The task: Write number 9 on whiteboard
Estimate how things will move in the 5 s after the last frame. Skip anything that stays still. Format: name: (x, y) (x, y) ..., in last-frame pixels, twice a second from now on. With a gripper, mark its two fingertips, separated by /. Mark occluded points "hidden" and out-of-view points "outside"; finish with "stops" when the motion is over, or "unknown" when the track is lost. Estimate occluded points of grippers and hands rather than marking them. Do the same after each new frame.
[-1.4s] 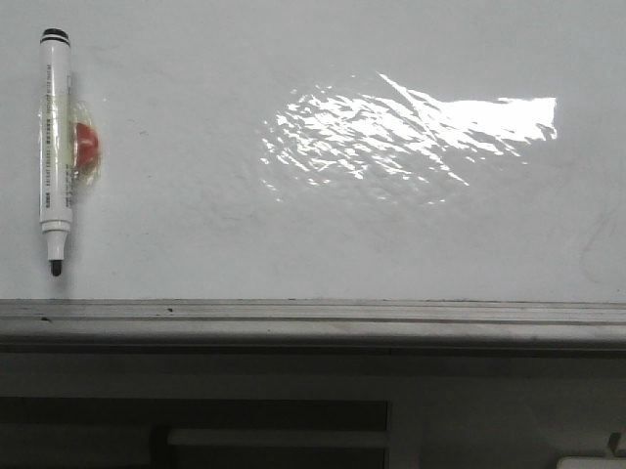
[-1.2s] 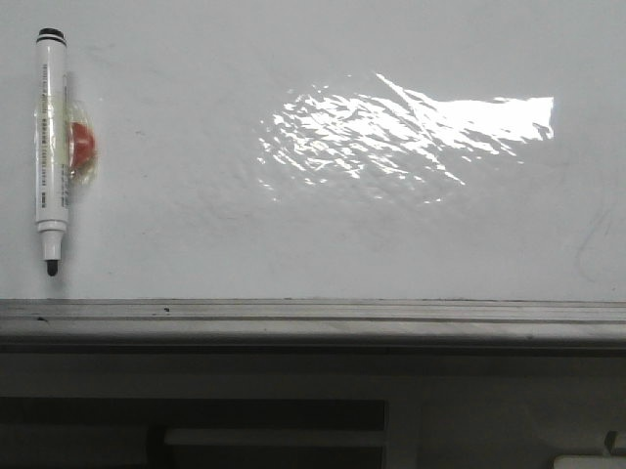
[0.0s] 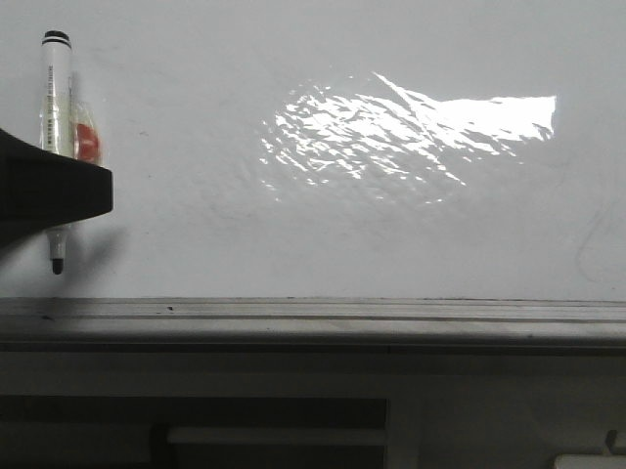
white marker with red magnet: (60, 149) (112, 148) (165, 147) (189, 153) (194, 164) (208, 183) (266, 15) (291, 2) (324, 0) (337, 97) (223, 100)
left gripper: (111, 191)/(59, 191) (131, 214)/(90, 200) (152, 238)/(122, 209) (165, 254)/(139, 216) (172, 264)/(146, 221) (180, 275)/(159, 217) (86, 79)/(51, 51) (64, 63)/(28, 37) (60, 60)/(23, 34) (61, 63)/(25, 37) (169, 205)/(137, 156)
right gripper: outside outside (348, 61)/(421, 66) (302, 72)/(371, 76) (224, 90)/(289, 92) (187, 115)/(247, 112) outside outside outside (329, 54)/(369, 64) (205, 20)/(259, 35)

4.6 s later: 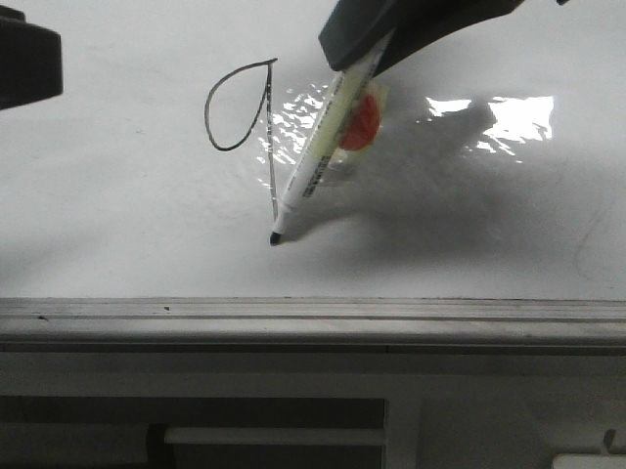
white marker with red magnet: (338, 121) (218, 100) (187, 98) (134, 83) (90, 147) (92, 160) (102, 156) stops
left gripper: (62, 64)/(25, 37) (171, 206)/(137, 160) (172, 203)/(134, 171) (137, 168)/(108, 157) (100, 208)/(72, 201) (110, 217)/(62, 183) (132, 210)/(55, 148) (147, 192)/(34, 132) outside outside outside
right gripper: (329, 54)/(369, 64) (200, 18)/(254, 35) (176, 16)/(241, 37) (164, 29)/(272, 59) (166, 34)/(277, 64) (168, 36)/(278, 65) (177, 35)/(278, 61) (207, 21)/(273, 38) outside outside outside

